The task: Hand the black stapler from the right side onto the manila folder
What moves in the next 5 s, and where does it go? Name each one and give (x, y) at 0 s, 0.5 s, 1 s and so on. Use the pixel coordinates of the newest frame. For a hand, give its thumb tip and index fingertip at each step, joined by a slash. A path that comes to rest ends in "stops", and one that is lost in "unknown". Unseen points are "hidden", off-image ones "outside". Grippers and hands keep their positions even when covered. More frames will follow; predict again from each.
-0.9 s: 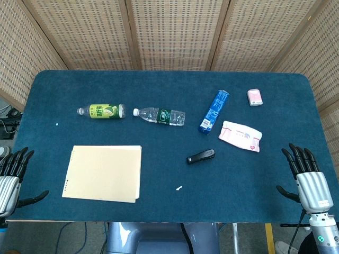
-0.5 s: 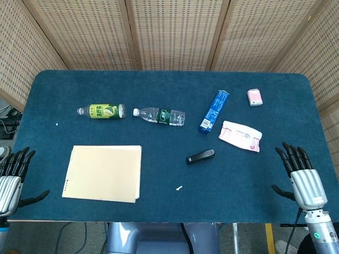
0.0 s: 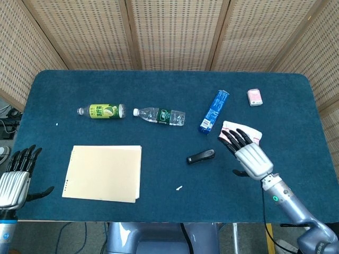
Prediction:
black stapler: (201, 156) (201, 156) (201, 156) (202, 157) (183, 164) (163, 178) (154, 185) stops
left robot hand: (53, 187)/(42, 148) (51, 183)/(38, 145) (50, 181)/(37, 143) (51, 181)/(38, 143) (49, 180)/(35, 142) (44, 177)/(28, 140) (42, 176)/(25, 140) (41, 176)/(25, 140) (41, 177)/(25, 140) (45, 177)/(29, 140) (73, 175)/(72, 137)
right robot hand: (233, 171)/(218, 138) (206, 169)/(184, 146) (202, 167)/(188, 154) (201, 166)/(190, 155) (181, 173)/(170, 166) (159, 190)/(150, 186) (150, 200)/(141, 195) (150, 198)/(140, 195) (152, 197)/(142, 193) (178, 168)/(167, 167) (266, 159)/(260, 124)

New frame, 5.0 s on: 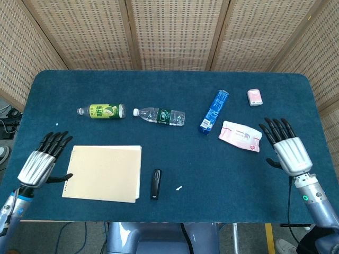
black stapler: (156, 184) (156, 184) (156, 184) (156, 184) (156, 184) (156, 184) (157, 184) (154, 182) (136, 170) (109, 168) (100, 167)
left robot hand: (73, 175)/(72, 137) (103, 178)/(121, 150) (138, 185)/(151, 178) (156, 197)/(169, 197) (155, 197)/(172, 192) (156, 197)/(172, 192) (159, 197)/(170, 193) (158, 195)/(166, 193) (140, 180)/(147, 181) (108, 179)/(118, 179) (98, 181)/(124, 171)
right robot hand: (266, 159)/(260, 124) (263, 177)/(260, 140) (266, 177)/(263, 141) (268, 177)/(266, 141) (269, 178)/(269, 141) (270, 177)/(271, 140) (271, 177)/(272, 140) (271, 178)/(272, 140) (269, 179)/(270, 141) (267, 181)/(267, 143) (267, 181)/(266, 144)

